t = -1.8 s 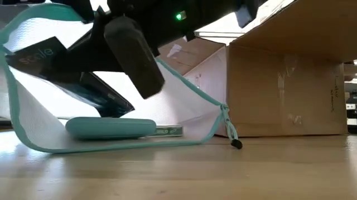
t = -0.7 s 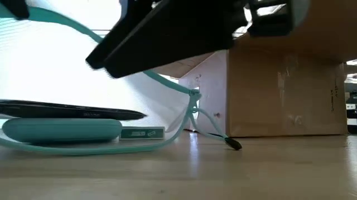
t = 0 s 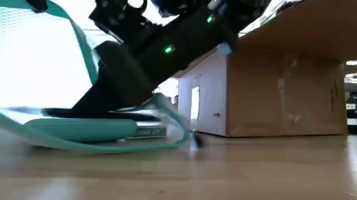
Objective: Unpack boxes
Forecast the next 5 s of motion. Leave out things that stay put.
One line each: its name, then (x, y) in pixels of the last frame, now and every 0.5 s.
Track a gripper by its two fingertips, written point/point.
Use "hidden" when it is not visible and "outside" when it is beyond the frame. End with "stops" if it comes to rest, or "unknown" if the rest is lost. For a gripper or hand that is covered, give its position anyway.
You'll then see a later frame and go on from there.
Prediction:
white mesh zipper pouch with teal trim: (53, 86) (61, 87) (71, 88) (81, 88) (96, 91) (106, 95) (106, 95) (106, 96) (104, 96) (100, 97) (98, 96)
flat black package: (84, 114) (82, 114) (88, 115) (100, 115) (116, 116) (127, 116) (127, 116) (127, 116) (127, 116) (126, 116) (124, 116)
teal oblong case: (80, 129) (72, 129) (79, 129) (101, 128) (116, 127) (123, 126) stops
small green and white box: (145, 132) (139, 132) (143, 132) (153, 131) (161, 130) (167, 130) stops
robot's left gripper: (44, 10)/(44, 10) (26, 15)/(26, 15) (46, 26)/(46, 26) (81, 30)/(81, 30) (98, 38)/(98, 38) (101, 49)/(101, 49) (102, 49)/(102, 49) (103, 50)/(103, 50) (101, 51)/(101, 51) (93, 52)/(93, 52) (95, 50)/(95, 50)
robot's right gripper: (72, 123)/(72, 123) outside (246, 14)/(246, 14) (261, 71)/(259, 74) (244, 107)/(244, 105) (243, 132)/(239, 130) (247, 116)/(244, 116) (258, 137)/(254, 134) (253, 113)/(252, 113) (245, 90)/(245, 90) (242, 118)/(241, 117)

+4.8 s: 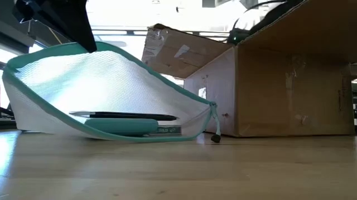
white mesh zipper pouch with teal trim: (98, 96) (98, 96) (97, 96) (88, 96) (71, 94) (69, 91) (67, 91) (63, 93) (59, 95) (53, 97) (47, 98)
open cardboard box: (269, 77) (269, 77) (269, 77) (269, 77) (250, 66) (251, 69) (253, 74) (251, 78) (249, 82) stops
flat black package: (124, 116) (124, 116) (124, 116) (118, 116) (96, 115) (88, 114) (83, 114) (78, 114) (74, 114) (66, 115) (57, 115)
teal oblong case: (120, 126) (120, 126) (120, 126) (113, 127) (90, 128) (84, 128) (78, 128) (69, 128) (59, 129) (50, 130) (40, 130)
small green and white box: (165, 130) (165, 130) (165, 130) (160, 130) (144, 131) (139, 131) (136, 131) (131, 131) (126, 132) (117, 132) (105, 131)
robot's left gripper: (94, 50)/(94, 50) (94, 51)/(94, 51) (93, 52)/(93, 52) (80, 53)/(80, 53) (70, 44)/(70, 44) (65, 42)/(65, 42) (57, 36)/(57, 36) (44, 33)/(44, 33) (24, 37)/(24, 37) (3, 39)/(3, 39) (3, 37)/(3, 37)
robot's right gripper: (241, 117)/(241, 117) (244, 109)/(242, 108) (248, 110)/(247, 109) (243, 72)/(243, 72) outside (167, 32)/(166, 32) (189, 33)/(186, 32) (79, 75)/(81, 71) outside outside/(9, 74) (34, 131)/(36, 127)

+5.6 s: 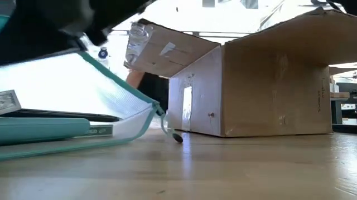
white mesh zipper pouch with teal trim: (39, 100) (33, 107) (33, 103) (29, 98) (25, 99) (23, 100) (23, 99) (23, 99) (25, 94) (36, 73) (49, 66)
flat black package: (47, 115) (42, 115) (47, 117) (38, 117) (30, 115) (27, 115) (27, 115) (27, 115) (26, 113) (25, 107) hidden
teal oblong case: (28, 130) (22, 130) (27, 135) (30, 128) (13, 129) (8, 129) (8, 129) (8, 129) (10, 127) (14, 121) hidden
small green and white box: (92, 131) (91, 131) (91, 131) (88, 130) (75, 131) (71, 131) (71, 131) (71, 131) (71, 131) hidden hidden
robot's left gripper: outside (2, 31)/(2, 31) outside outside outside outside outside outside outside outside outside
robot's right gripper: outside outside (3, 136)/(3, 135) outside outside (131, 89)/(131, 87) (100, 83)/(100, 82) (124, 91)/(125, 83) (110, 125)/(119, 117) (114, 35)/(114, 35) (119, 42)/(119, 42)

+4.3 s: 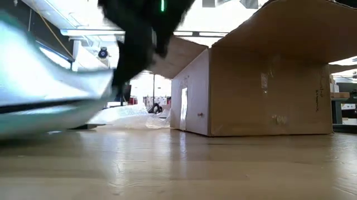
white mesh zipper pouch with teal trim: (28, 81) (47, 61) (51, 73) (55, 86) (68, 99) (94, 94) (82, 105) (79, 110) (80, 113) stops
open cardboard box: (247, 76) (247, 75) (247, 75) (247, 76) (247, 76) (247, 76) (255, 72) (250, 72) (239, 73) (240, 72) (252, 69)
robot's left gripper: outside outside outside outside (100, 41)/(100, 41) (125, 11)/(125, 11) (90, 68)/(90, 68) (92, 84)/(92, 84) (97, 96)/(97, 96) stops
robot's right gripper: (115, 94)/(116, 94) (109, 2)/(109, 2) (119, 102)/(119, 102) (114, 46)/(116, 49) outside (241, 48)/(239, 51) (237, 39)/(227, 47) (263, 99)/(252, 105) (267, 143)/(254, 140) (241, 117)/(231, 115) (260, 117)/(239, 119)

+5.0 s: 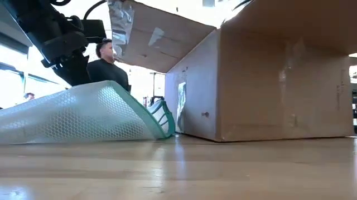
white mesh zipper pouch with teal trim: (81, 114) (79, 114) (79, 114) (79, 114) (79, 114) (78, 114) (77, 114) (74, 114) stops
open cardboard box: (252, 69) (233, 74) (239, 74) (234, 72) (238, 71) (241, 70) (244, 69) (243, 68) (243, 67) (247, 67) (249, 66)
robot's left gripper: (96, 98)/(96, 98) (96, 98)/(96, 98) (96, 98)/(96, 98) (96, 98)/(96, 98) (95, 99)/(95, 99) (95, 99)/(95, 99) (94, 99)/(94, 99) (94, 99)/(94, 99) (91, 101)/(91, 101) stops
robot's right gripper: (260, 117)/(239, 119) (216, 110)/(210, 108) (236, 122)/(223, 123) (213, 124)/(210, 124) (209, 102)/(209, 102) (226, 89)/(212, 92) (244, 123)/(215, 123) (256, 131)/(226, 132) (238, 135)/(235, 135) (205, 115)/(204, 115) (234, 81)/(222, 85)

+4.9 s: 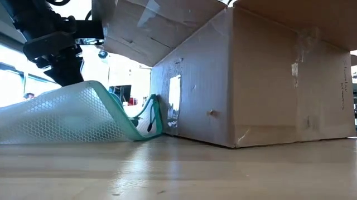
open cardboard box: (248, 67) (254, 66) (265, 64) (267, 64) (268, 63) (269, 63) (264, 65) (259, 67) stops
robot's right gripper: (220, 87)/(215, 88) (273, 125)/(228, 125) (298, 143)/(246, 134) (275, 119)/(241, 125) (235, 115)/(224, 114) (265, 75)/(242, 83) (284, 98)/(259, 105) (253, 99)/(242, 100) (246, 98)/(231, 106) (242, 127)/(235, 127) (236, 122)/(233, 122)

